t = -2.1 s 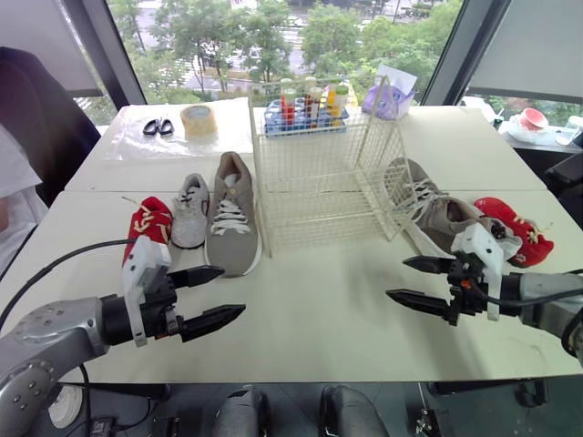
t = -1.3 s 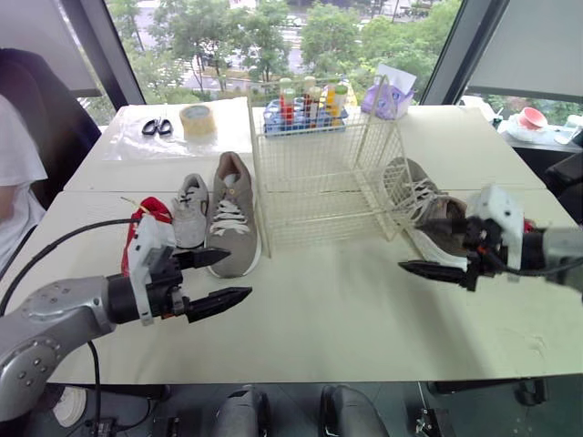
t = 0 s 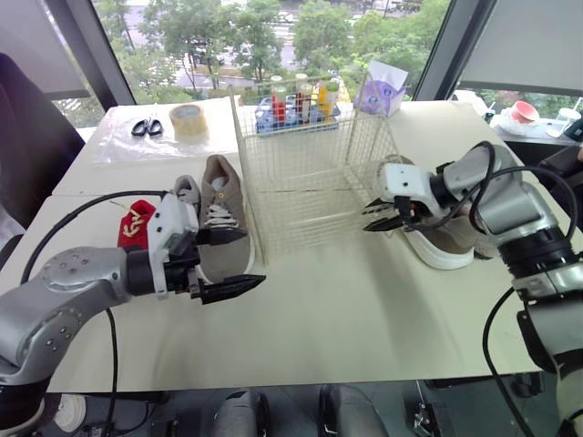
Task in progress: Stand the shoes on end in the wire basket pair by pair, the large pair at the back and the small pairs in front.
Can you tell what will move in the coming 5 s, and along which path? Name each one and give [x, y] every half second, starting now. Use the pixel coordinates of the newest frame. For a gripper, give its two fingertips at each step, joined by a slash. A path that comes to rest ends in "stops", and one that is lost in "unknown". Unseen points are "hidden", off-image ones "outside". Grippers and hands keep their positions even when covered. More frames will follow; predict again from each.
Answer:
cream wire basket: [316, 172] [315, 175] [315, 179] [316, 182] [316, 183] [317, 183] stops
large grey sneaker: [429, 212] [429, 212] [429, 212] [429, 212] [429, 212] [430, 213] [434, 215] [433, 215] [429, 215] [451, 156] [401, 138]
left gripper: [248, 233]/[267, 278] [249, 234]/[269, 277] [251, 234]/[270, 277] [251, 234]/[270, 277] [252, 233]/[271, 276] [251, 229]/[270, 271] [249, 212]/[267, 253] [254, 216]/[270, 257] [251, 219]/[267, 261] [243, 183]/[260, 223] [230, 162]/[246, 193]
right gripper: [363, 210]/[363, 229] [354, 231]/[351, 243] [348, 245]/[344, 252] [347, 250]/[342, 258] [348, 234]/[339, 264] [375, 202]/[359, 240] [476, 188]/[439, 206] [467, 217]/[439, 226] [459, 220]/[445, 225] [481, 170]/[474, 175] [445, 143]/[439, 153]

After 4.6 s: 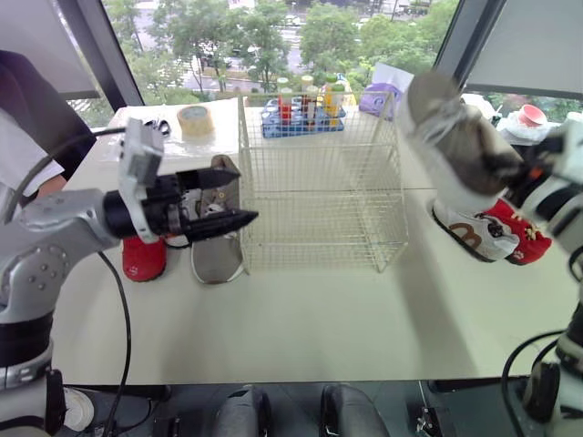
large grey sneaker: [456, 141] [387, 137] [318, 133] [285, 123] [306, 105] [331, 80] [340, 67] [331, 62] [329, 57] [344, 50] [358, 44]
left gripper: [241, 174]/[259, 214] [228, 159]/[243, 188] [214, 144]/[226, 162] [209, 134]/[220, 145] [218, 133]/[228, 139] [238, 125]/[247, 125] [254, 124]/[262, 121] [255, 123]/[262, 119] [254, 126]/[263, 123] [254, 144]/[268, 144] [253, 161]/[273, 165]
right gripper: [487, 157]/[481, 163] [434, 139]/[429, 150] [381, 120]/[377, 137] [373, 94]/[365, 119] [432, 58]/[416, 92] [419, 83]/[406, 100] [397, 87]/[393, 60] [383, 52]/[382, 17] [371, 27]/[367, 9] [375, 15]/[370, 7] [379, 3]/[373, 5]

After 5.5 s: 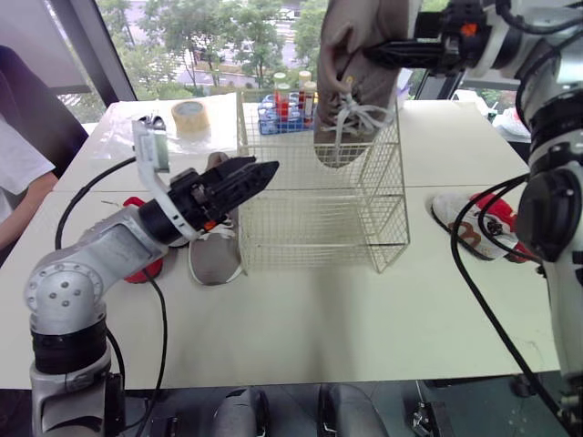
large grey sneaker: [363, 66] [350, 94] [340, 117] [339, 117] [345, 117] [346, 117] [349, 118] [349, 117] stops
large grey sneaker: [215, 221] [215, 221] [215, 221] [216, 221] [220, 218] [220, 218] [222, 218] [221, 210] [212, 98] [254, 22] [291, 53]
small white sneaker: [473, 227] [473, 227] [473, 227] [474, 227] [479, 230] stops
small white sneaker: [179, 210] [179, 210] [179, 210] [180, 210] [185, 208] [185, 208] [186, 207] [186, 205] [189, 200] stops
small red shoe: [508, 228] [508, 228] [508, 228] [510, 228] [515, 231] stops
left gripper: [257, 158]/[280, 163] [260, 159]/[283, 165] [257, 158]/[282, 166] [228, 155]/[253, 167] [205, 176]/[212, 181] [223, 195]/[232, 206] [229, 194]/[237, 204] [220, 189]/[226, 195] [197, 63]/[204, 69] [230, 1]/[239, 5] [272, 50]/[283, 54]
right gripper: [369, 48]/[362, 53] [377, 49]/[365, 76] [382, 46]/[365, 92] [374, 39]/[353, 96] [371, 85]/[359, 154] [357, 155]/[363, 232] [349, 186]/[355, 258] [346, 181]/[351, 249] [343, 168]/[344, 234] [341, 162]/[339, 227] [343, 161]/[339, 226]

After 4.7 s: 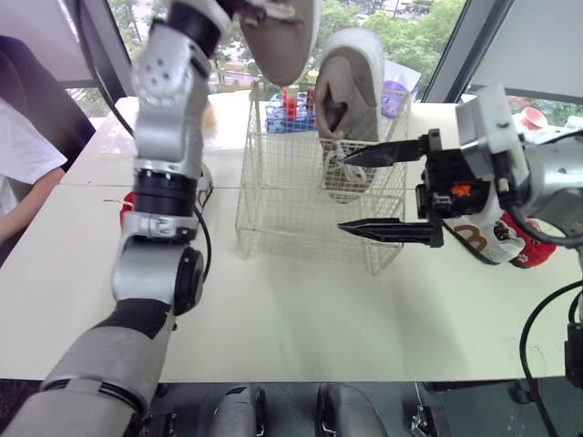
large grey sneaker: [284, 7] [296, 84] [295, 94] [293, 105] stops
small white sneaker: [481, 231] [484, 232] [482, 232] [481, 231] [478, 230] [476, 229] [478, 230] [414, 189] [350, 147] [313, 114] [316, 96]
left gripper: [259, 0]/[269, 3] [281, 84]/[293, 88] [272, 108]/[298, 118] [263, 133]/[303, 148] [265, 163]/[289, 191] [267, 188]/[277, 227] [266, 193]/[280, 235] [261, 151]/[274, 183] [256, 109]/[268, 132] [257, 85]/[268, 100] [267, 88]/[277, 96]
right gripper: [341, 161]/[337, 226] [345, 160]/[341, 226] [349, 159]/[342, 223] [353, 157]/[343, 219] [450, 192]/[423, 225] [523, 221]/[486, 233] [508, 229]/[477, 250] [457, 190]/[437, 211] [405, 151]/[397, 171] [369, 118]/[367, 134] [357, 95]/[353, 101]

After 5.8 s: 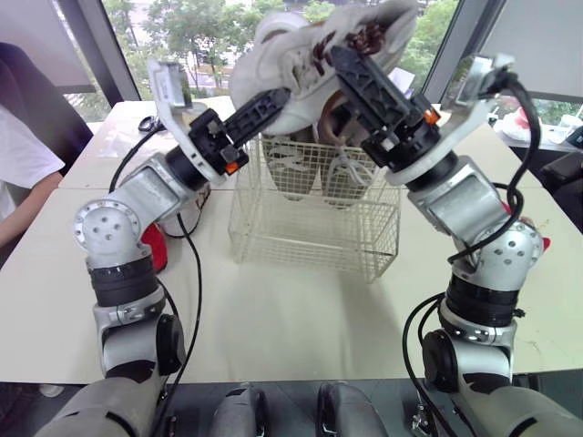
small white sneaker: [321, 66] [338, 96] [356, 127] [361, 152] [356, 173] [354, 188] [357, 194] stops
small white sneaker: [186, 201] [184, 202] [182, 202] [181, 202] [181, 202] [183, 202] [188, 201] [192, 201] [199, 137] [209, 68] [252, 73]
left gripper: [282, 94]/[291, 90] [263, 117]/[276, 124] [243, 140]/[262, 158] [232, 148]/[254, 170] [226, 145]/[249, 167] [214, 150]/[235, 168] [193, 167]/[204, 174] [198, 183]/[205, 189] [199, 131]/[205, 137] [200, 66]/[210, 66] [241, 82]/[252, 78]
right gripper: [336, 58]/[332, 48] [350, 91]/[345, 88] [363, 124]/[358, 128] [374, 141]/[369, 159] [384, 147]/[378, 184] [381, 145]/[380, 200] [363, 131]/[371, 203] [356, 130]/[364, 205] [357, 129]/[362, 203] [355, 125]/[357, 195] [348, 125]/[353, 191]

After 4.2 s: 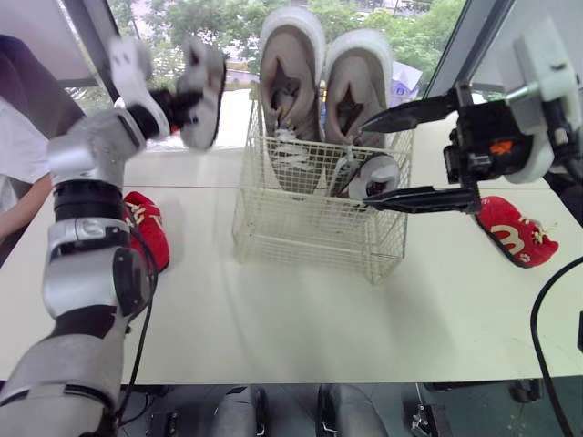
large grey sneaker: [355, 117] [355, 117] [355, 117] [355, 117] [355, 117] [355, 117] [357, 118] [357, 118] [346, 117] stops
large grey sneaker: [292, 102] [292, 104] [292, 104] [292, 104] [292, 104] [290, 105] [292, 106] [292, 106] [282, 106] stops
small white sneaker: [202, 94] [213, 50] [279, 88] [280, 129] [277, 150] [276, 165] [274, 170] [274, 170] [266, 171] stops
small red shoe: [516, 232] [514, 232] [514, 232] [514, 232] [514, 232] [514, 232] [514, 232] [514, 232] [505, 227] [504, 226] [500, 225]
left gripper: [197, 92]/[203, 97] [202, 48]/[214, 45] [267, 104]/[278, 101] [271, 139]/[283, 137] [256, 151]/[289, 156] [217, 135]/[269, 151] [160, 36]/[230, 67] [213, 155]/[240, 188] [246, 197]/[255, 235] [259, 211]/[262, 253] [258, 204]/[264, 248]
right gripper: [359, 128]/[362, 201] [352, 123]/[354, 191] [346, 127]/[352, 191] [353, 131]/[355, 197] [353, 132]/[355, 197] [353, 132]/[355, 197] [353, 132]/[353, 197] [476, 147]/[446, 181] [531, 218]/[496, 230] [526, 227]/[497, 238] [517, 231]/[507, 240]

